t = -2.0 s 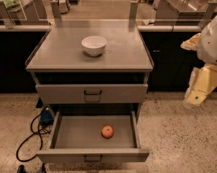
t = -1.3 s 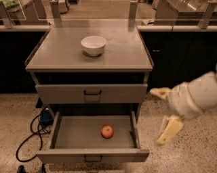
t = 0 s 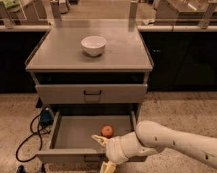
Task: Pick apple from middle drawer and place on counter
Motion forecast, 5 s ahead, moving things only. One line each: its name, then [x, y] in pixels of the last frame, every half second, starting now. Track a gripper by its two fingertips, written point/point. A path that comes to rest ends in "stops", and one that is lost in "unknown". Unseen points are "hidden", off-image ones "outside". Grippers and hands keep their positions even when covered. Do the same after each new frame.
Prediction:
robot gripper with yellow fingers: [102, 172]/[92, 137] [107, 172]/[106, 133] [117, 166]/[126, 124] [117, 165]/[128, 124] [117, 154]/[129, 117] [115, 138]/[128, 105] [113, 132]/[126, 100] [111, 131]/[124, 99] [107, 131]/[120, 100] [102, 131]/[116, 102] [99, 133]/[112, 105]

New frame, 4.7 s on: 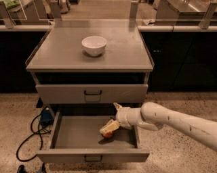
robot gripper with yellow fingers: [101, 131]/[114, 103] [98, 133]/[111, 106] [96, 135]/[109, 110] [95, 136]/[107, 112] [97, 135]/[107, 115] [98, 134]/[108, 118] [98, 133]/[112, 114] [96, 136]/[111, 117] [94, 133]/[110, 114] [95, 135]/[112, 116] [98, 139]/[116, 122]

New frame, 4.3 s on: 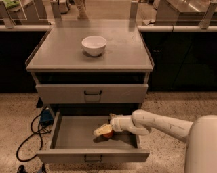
red apple: [107, 131] [107, 131] [107, 131] [107, 132] [106, 132] [105, 133] [108, 131] [114, 126] [124, 114] [127, 108] [131, 101]
robot gripper with yellow fingers: [94, 133]/[110, 114] [97, 138]/[114, 120] [98, 139]/[115, 122] [99, 139]/[113, 124] [100, 135]/[108, 127] [101, 135]/[107, 128] [103, 133]/[109, 126] [109, 128]/[115, 120] [120, 115]/[125, 108] [123, 109]/[129, 102] [127, 102]/[132, 95]

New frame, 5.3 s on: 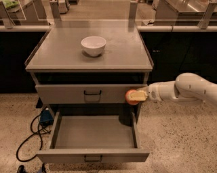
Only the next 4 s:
red apple: [133, 97] [147, 88] [151, 65] [146, 47] [135, 44] [129, 50] [127, 52] [128, 51] [131, 48]
robot gripper with yellow fingers: [129, 97]/[134, 91] [141, 88]/[146, 82] [144, 65]/[149, 59] [139, 46]/[145, 41] [129, 41]/[135, 37] [123, 46]/[129, 42] [121, 48]/[127, 44] [122, 48]/[128, 43] [124, 48]/[133, 38]

